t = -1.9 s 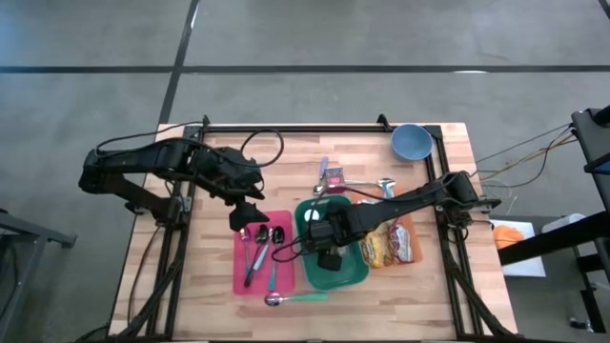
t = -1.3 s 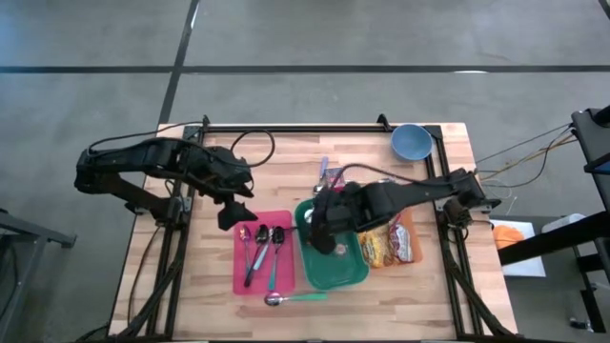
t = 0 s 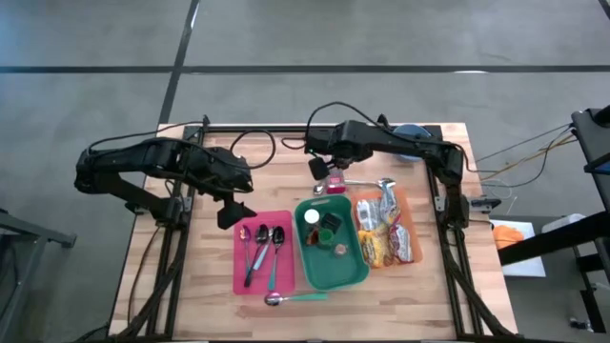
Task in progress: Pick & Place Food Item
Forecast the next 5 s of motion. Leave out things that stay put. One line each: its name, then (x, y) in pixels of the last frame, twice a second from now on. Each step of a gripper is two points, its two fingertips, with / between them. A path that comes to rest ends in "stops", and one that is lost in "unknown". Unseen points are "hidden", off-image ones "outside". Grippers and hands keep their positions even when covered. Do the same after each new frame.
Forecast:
pink-lidded spice container: (335, 181) (335, 181) (335, 181) (335, 181) (334, 182) (332, 182) (329, 181) (319, 174) (304, 170) stops
robot's left gripper: (252, 190)/(256, 214) (252, 190)/(256, 214) (253, 190)/(256, 214) (253, 189)/(256, 213) (253, 189)/(257, 213) (253, 189)/(257, 213) (253, 189)/(258, 212) (262, 190)/(267, 211) (271, 169)/(283, 179) (286, 173)/(297, 183) (291, 174)/(298, 182)
robot's right gripper: (326, 168)/(348, 159) (320, 180)/(341, 173) (323, 179)/(344, 172) (323, 187)/(343, 181) (324, 186)/(343, 180) (326, 189)/(340, 184) (321, 185)/(335, 177) (309, 180)/(320, 166) (301, 185)/(310, 166) (298, 188)/(307, 169) (298, 193)/(306, 173)

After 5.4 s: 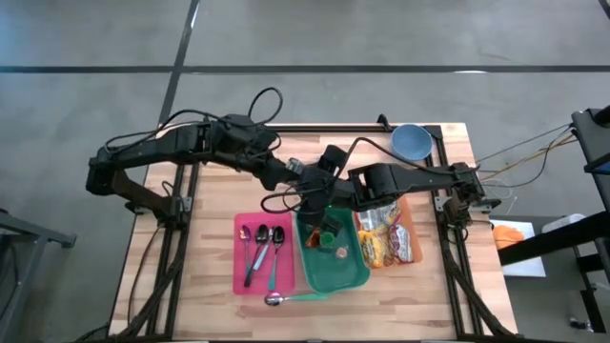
pink-lidded spice container: (301, 171) (295, 162) (288, 153) (276, 143) (273, 139) (275, 141) (279, 143) (286, 151) (301, 178) (317, 215) (331, 244)
robot's left gripper: (292, 172)/(298, 179) (289, 165)/(294, 172) (279, 147)/(280, 158) (267, 134)/(263, 147) (264, 130)/(256, 143) (269, 128)/(259, 142) (274, 132)/(265, 145) (275, 138)/(259, 162) (260, 157)/(253, 178) (252, 159)/(248, 181) (247, 158)/(243, 181)
robot's right gripper: (298, 190)/(307, 169) (291, 187)/(307, 159) (287, 163)/(307, 136) (291, 154)/(309, 131) (286, 152)/(298, 127) (280, 155)/(292, 130) (282, 149)/(289, 136) (286, 156)/(293, 142) (302, 181)/(309, 170) (318, 217)/(327, 209) (329, 249)/(340, 242)

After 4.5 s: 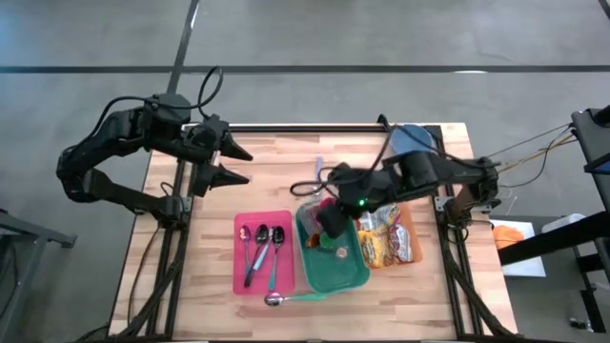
pink-lidded spice container: (317, 215) (331, 244) (332, 260) (333, 262) (334, 263) hidden hidden hidden hidden hidden hidden
robot's left gripper: (252, 159)/(248, 181) (247, 158)/(243, 181) (245, 160)/(242, 182) (243, 162)/(240, 184) (243, 162)/(240, 184) (243, 162)/(240, 184) (242, 163)/(239, 186) (242, 163)/(239, 186) (242, 168)/(240, 190) (246, 159)/(244, 183) (253, 155)/(262, 176)
robot's right gripper: (318, 217)/(327, 209) (329, 249)/(340, 242) (329, 265)/(340, 258) (330, 269)/(340, 259) (330, 265)/(335, 253) (331, 271)/(330, 257) (335, 272)/(333, 258) (335, 276)/(332, 254) (333, 278)/(330, 254) (333, 276)/(333, 250) (316, 266)/(332, 245)

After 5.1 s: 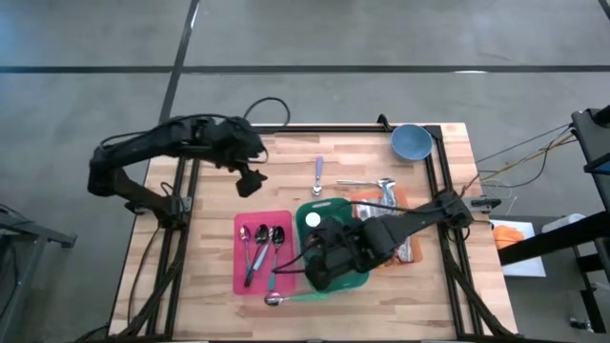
robot's left gripper: (257, 157)/(265, 178) (283, 160)/(281, 183) (309, 176)/(296, 194) (321, 185)/(303, 196) (324, 180)/(307, 191) (319, 180)/(302, 189) (321, 182)/(305, 192) (319, 181)/(304, 193) (315, 182)/(302, 196) (304, 174)/(306, 193) (278, 174)/(289, 189)
robot's right gripper: (315, 262)/(333, 242) (326, 244)/(347, 226) (342, 234)/(357, 210) (353, 239)/(365, 213) (355, 246)/(367, 219) (355, 247)/(367, 221) (356, 249)/(369, 223) (359, 255)/(371, 229) (359, 256)/(371, 230) (354, 232)/(370, 209) (348, 196)/(358, 170)

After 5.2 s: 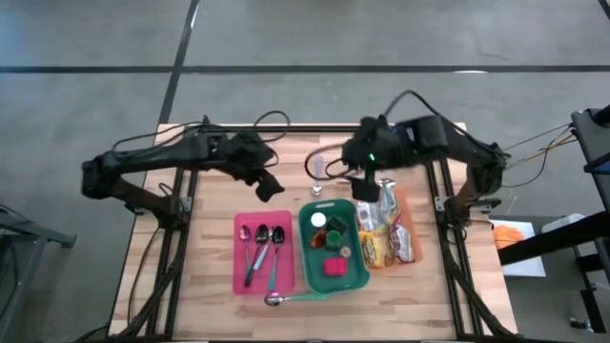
long silver spoon: (367, 183) (367, 183) (367, 183) (367, 183) (367, 183) (367, 183) (367, 183) (367, 183) (366, 182) (364, 180) (357, 171)
robot's left gripper: (272, 177)/(283, 190) (269, 181)/(278, 191) (269, 185)/(278, 195) (270, 186)/(275, 201) (269, 184)/(273, 201) (271, 182)/(277, 195) stops
robot's right gripper: (346, 180)/(351, 152) (332, 165)/(328, 141) (331, 154)/(342, 138) (348, 166)/(360, 151) (358, 179)/(372, 166) (363, 186)/(375, 172) (364, 190)/(376, 177) (366, 191)/(374, 183) (369, 189)/(372, 186) (370, 187)/(370, 187) (361, 178)/(361, 178)

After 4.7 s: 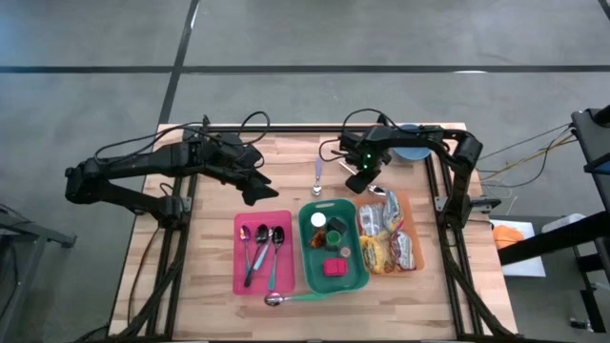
long silver spoon: (363, 180) (354, 166) (345, 152) (332, 169) (329, 188) (323, 191) (316, 194) (316, 194) (316, 193) (314, 192) (310, 191)
robot's left gripper: (271, 183)/(278, 195) (270, 182)/(279, 193) (278, 176)/(285, 184) (285, 164)/(291, 169) (291, 185)/(296, 183) (298, 205)/(301, 200) (297, 210)/(299, 207) (298, 208)/(298, 207) (297, 209)/(299, 206) (300, 206)/(301, 205) (301, 205)/(301, 205)
robot's right gripper: (367, 185)/(367, 184) (357, 173)/(357, 172) (348, 160)/(348, 160) (337, 174)/(337, 173) (333, 189)/(333, 189) (327, 197)/(327, 196) (319, 194)/(319, 194) (319, 192)/(319, 192) (319, 191)/(319, 191) stops

